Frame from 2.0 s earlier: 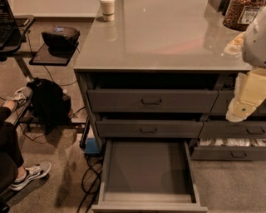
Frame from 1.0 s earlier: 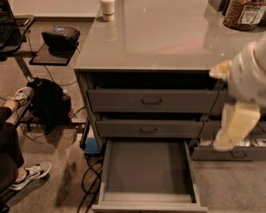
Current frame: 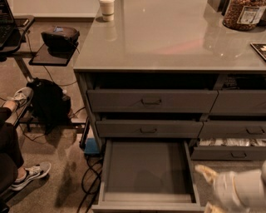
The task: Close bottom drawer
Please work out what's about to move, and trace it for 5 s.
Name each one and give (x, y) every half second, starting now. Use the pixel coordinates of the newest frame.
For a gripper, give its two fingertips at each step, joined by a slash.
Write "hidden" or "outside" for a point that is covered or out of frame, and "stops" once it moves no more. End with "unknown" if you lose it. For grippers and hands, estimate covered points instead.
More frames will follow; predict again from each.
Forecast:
robot gripper with yellow fingers: (196, 168)/(201, 211) (196, 193)/(200, 211) (195, 202)/(198, 211) (193, 207)/(197, 211) (191, 211)/(194, 211) (191, 211)/(194, 211) outside outside outside outside outside

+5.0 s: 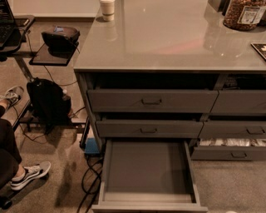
gray empty drawer: (148, 177) (148, 176) (148, 173) (148, 169) (148, 164) (148, 163) (148, 161) (147, 158) (147, 155) (147, 153) (148, 152)
robot gripper with yellow fingers: outside (177, 211)/(177, 211) (173, 211)/(173, 211) (171, 202)/(171, 204) (169, 193)/(169, 195) (168, 190)/(168, 193) (170, 185)/(170, 187) (169, 179)/(168, 182) (168, 174)/(167, 177) (167, 170)/(166, 172) (166, 166)/(165, 168)

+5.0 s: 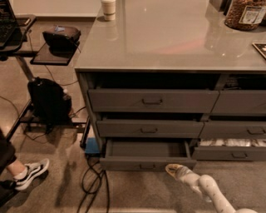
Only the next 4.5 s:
gray empty drawer: (148, 152) (148, 151) (148, 148) (147, 145) stops
robot gripper with yellow fingers: (166, 166)/(165, 168) (168, 163)/(167, 165) (166, 158)/(165, 160) (161, 150)/(160, 152) (164, 147)/(163, 149) (164, 147)/(163, 149) (164, 147)/(163, 149) (173, 145)/(166, 154) (194, 142)/(183, 159) (216, 139)/(200, 163)

